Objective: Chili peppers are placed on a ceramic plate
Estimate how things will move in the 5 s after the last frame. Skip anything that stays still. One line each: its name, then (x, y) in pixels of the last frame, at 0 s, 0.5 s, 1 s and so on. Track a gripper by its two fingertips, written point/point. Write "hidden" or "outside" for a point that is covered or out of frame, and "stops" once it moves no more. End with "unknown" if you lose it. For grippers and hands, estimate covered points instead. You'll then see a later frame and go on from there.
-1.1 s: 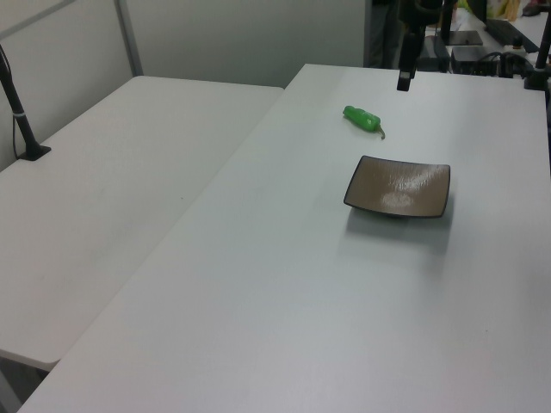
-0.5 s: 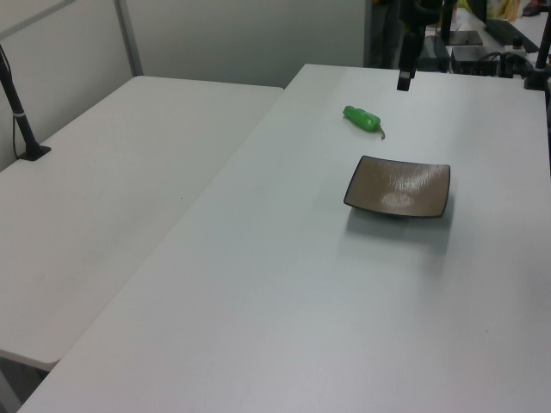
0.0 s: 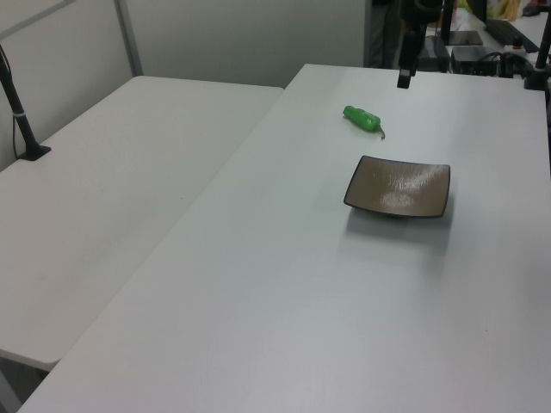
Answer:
green chili pepper: (363, 120) (363, 120) (363, 120) (363, 120) (363, 120) (363, 120) (363, 120) (363, 120) (364, 119) (364, 118) (368, 109)
gripper: (409, 77)/(403, 88) (403, 58)/(391, 68) (394, 59)/(374, 68) (394, 61)/(370, 68) (389, 73)/(365, 79) (386, 83)/(362, 90) (379, 100)/(355, 107) (377, 110)/(354, 117) (371, 117)/(357, 121) (367, 116)/(357, 120) (370, 108)/(359, 113)

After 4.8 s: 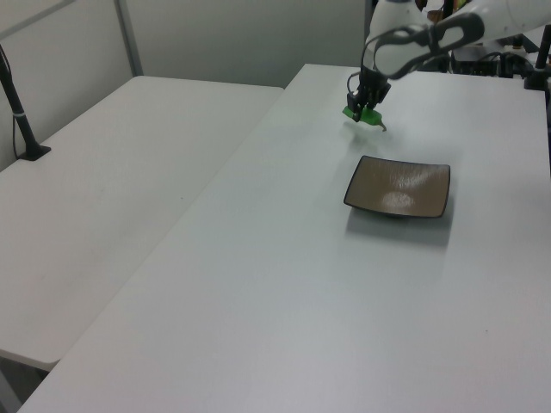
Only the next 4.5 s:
green chili pepper: (364, 115) (373, 98) (384, 99) (396, 127) (411, 162) (412, 178) (410, 191) stops
gripper: (368, 115)/(358, 119) (376, 100)/(366, 105) (386, 102)/(377, 107) (398, 128)/(393, 135) (414, 164)/(411, 173) (413, 181)/(411, 190) (415, 178)/(411, 192) (411, 160)/(404, 179) (409, 108)/(398, 125) (422, 79)/(413, 95)

